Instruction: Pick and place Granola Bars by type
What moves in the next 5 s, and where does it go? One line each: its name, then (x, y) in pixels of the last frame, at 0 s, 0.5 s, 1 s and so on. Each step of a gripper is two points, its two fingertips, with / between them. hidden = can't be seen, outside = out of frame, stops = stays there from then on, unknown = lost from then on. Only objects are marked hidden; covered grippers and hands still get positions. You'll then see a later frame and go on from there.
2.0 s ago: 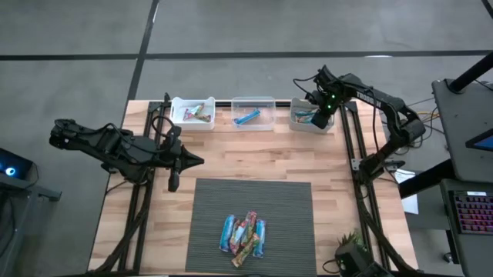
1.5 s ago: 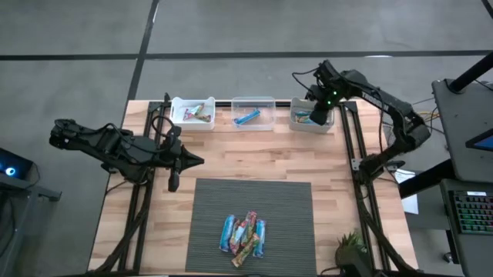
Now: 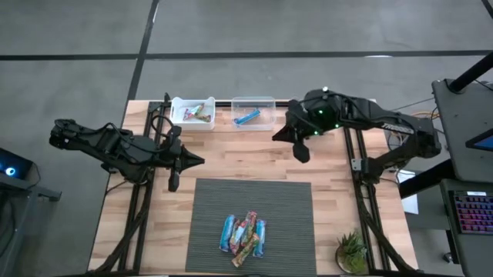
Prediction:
robot's left gripper: (204, 161)/(204, 161) (205, 161)/(205, 161) (206, 158)/(206, 162) (207, 156)/(207, 166) (210, 160)/(210, 170) (216, 175)/(215, 185) (219, 191)/(220, 199) (220, 209)/(224, 216) (215, 211)/(220, 218) (218, 218)/(224, 223) (224, 225)/(231, 228)
robot's right gripper: (273, 139)/(273, 139) (277, 150)/(277, 150) (277, 153)/(277, 153) (277, 153)/(277, 153) (277, 153)/(277, 153) (278, 153)/(278, 153) (279, 155)/(279, 155) (282, 156)/(282, 156) (282, 155)/(282, 155) (282, 146)/(282, 146) (282, 145)/(282, 145)

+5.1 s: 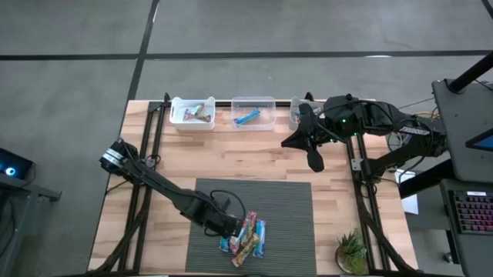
blue granola bar: (227, 232) (227, 232) (227, 232) (227, 232) (227, 232) (228, 233) (228, 233) (228, 233) (230, 224) (232, 206) (233, 180)
robot's left gripper: (223, 225)/(231, 228) (223, 225)/(231, 228) (223, 224)/(230, 227) (223, 224)/(231, 227) (225, 224)/(233, 227) (225, 225)/(232, 227) (227, 226)/(231, 228) (229, 229)/(232, 230) (228, 215)/(231, 217) (232, 197)/(235, 199) (234, 171)/(237, 173)
robot's right gripper: (282, 145)/(282, 145) (282, 143)/(282, 143) (281, 142)/(281, 142) (281, 142)/(281, 142) (281, 142)/(281, 142) (281, 140)/(281, 140) (281, 140)/(281, 140) (281, 140)/(281, 140) (281, 140)/(281, 140) (284, 139)/(284, 139) (307, 138)/(307, 138)

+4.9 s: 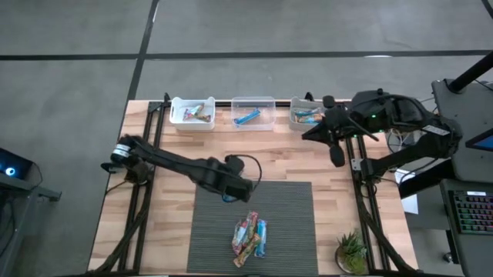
blue granola bar: (233, 185) (231, 162) (231, 143) (234, 128) (234, 112) (233, 93) (240, 88) (249, 95) (251, 104) (248, 108) (247, 109)
robot's left gripper: (234, 176)/(237, 178) (232, 152)/(234, 154) (231, 131)/(234, 134) (236, 117)/(239, 119) (237, 105)/(239, 108) (239, 86)/(241, 89) (245, 79)/(247, 82) (256, 88)/(257, 91) (257, 99)/(258, 102) (255, 104)/(255, 107) (252, 106)/(253, 109)
robot's right gripper: (302, 137)/(302, 137) (321, 140)/(321, 140) (324, 123)/(324, 123) (322, 112)/(322, 112) (319, 108)/(319, 108) stops

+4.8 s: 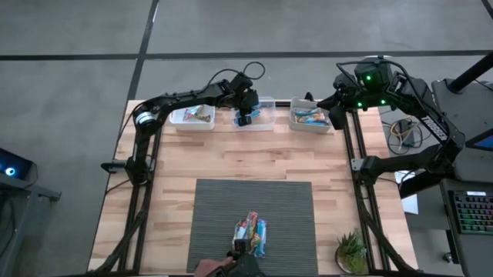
blue granola bar: (247, 109) (247, 109) (247, 109) (247, 109) (248, 107) (256, 109) stops
robot's left gripper: (253, 106)/(253, 109) (252, 106)/(253, 109) (252, 106)/(253, 109) (252, 105)/(252, 108) (253, 103)/(254, 106) (249, 97)/(251, 106) (248, 101)/(249, 110) (246, 102)/(246, 106) (251, 109)/(251, 111) (258, 116)/(258, 116) (254, 125)/(254, 125)

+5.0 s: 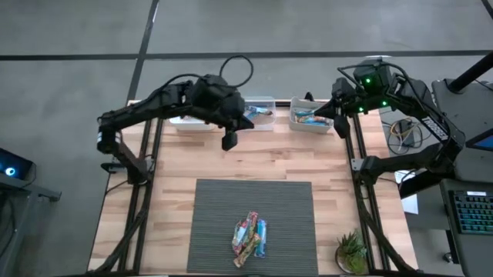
robot's left gripper: (253, 126)/(253, 126) (238, 141)/(238, 141) (228, 142)/(228, 142) (227, 145)/(227, 145) stops
robot's right gripper: (314, 114)/(314, 114) (307, 121)/(307, 121) (297, 142)/(297, 142) (289, 173)/(289, 172) (283, 191)/(283, 191) (272, 195)/(270, 193) (267, 203)/(261, 192) (274, 207)/(265, 195) (275, 205)/(265, 195) (271, 214)/(261, 206) (270, 222)/(259, 217)

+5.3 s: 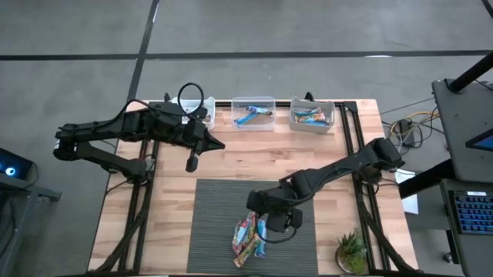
robot's right gripper: (270, 223)/(259, 219) (271, 228)/(260, 224) (270, 228)/(260, 224) (268, 228)/(257, 226) (266, 229)/(256, 226) (269, 229)/(259, 226) stops

